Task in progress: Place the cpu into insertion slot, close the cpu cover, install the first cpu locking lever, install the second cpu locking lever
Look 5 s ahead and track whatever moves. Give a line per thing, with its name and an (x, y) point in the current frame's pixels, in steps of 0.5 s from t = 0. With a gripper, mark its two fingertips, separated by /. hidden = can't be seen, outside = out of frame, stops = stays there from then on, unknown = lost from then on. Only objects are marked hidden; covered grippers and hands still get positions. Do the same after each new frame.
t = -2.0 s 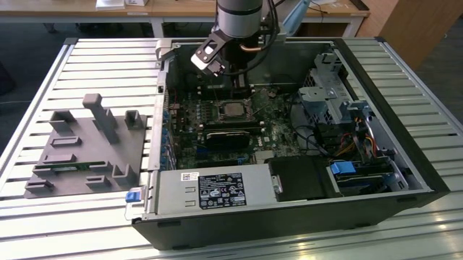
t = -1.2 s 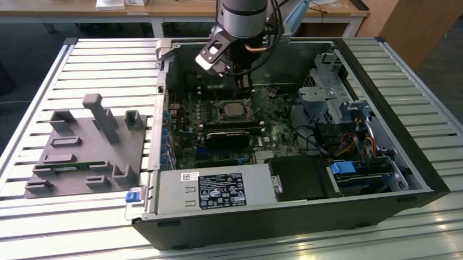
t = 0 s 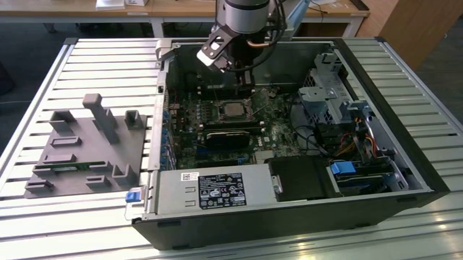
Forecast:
gripper: (241, 99)/(241, 99) (244, 99)/(244, 99) (250, 99)/(250, 98) (256, 98)/(256, 98) (257, 97)/(257, 97) (259, 97)/(259, 97) (262, 97)/(262, 97) (266, 97)/(266, 96) (270, 96)/(270, 96) (273, 96)/(273, 96) (274, 97)/(274, 97)

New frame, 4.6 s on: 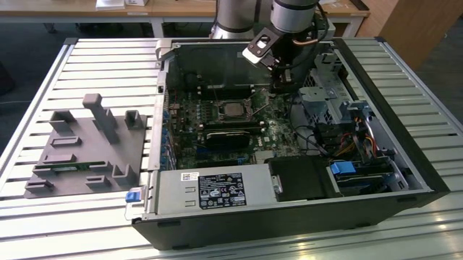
metal cpu socket cover: (259, 102) (258, 101) (257, 101) (256, 100) (255, 100) (253, 99) (251, 99) (249, 98) (245, 99) (241, 100) (236, 105)
gripper: (274, 96)/(274, 96) (274, 97)/(274, 97) (274, 99)/(273, 99) (271, 100)/(271, 100) (263, 101)/(263, 100) (262, 101)/(262, 100) (261, 101)/(261, 100) (259, 101)/(259, 101) (257, 101)/(257, 101) (254, 102)/(254, 101) (250, 102)/(250, 102)

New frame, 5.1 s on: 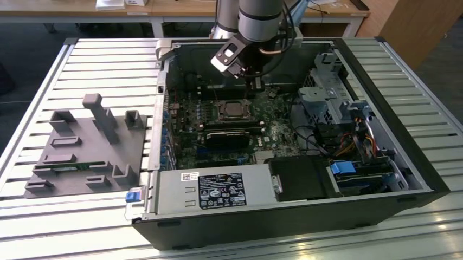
gripper: (249, 102)/(249, 102) (246, 105)/(246, 104) (245, 107)/(245, 107) (244, 107)/(244, 107) (241, 107)/(241, 107) (238, 108)/(238, 107) (237, 108)/(237, 107) (236, 108)/(236, 108) (235, 108)/(235, 108) (235, 106)/(235, 106) (235, 104)/(235, 104)

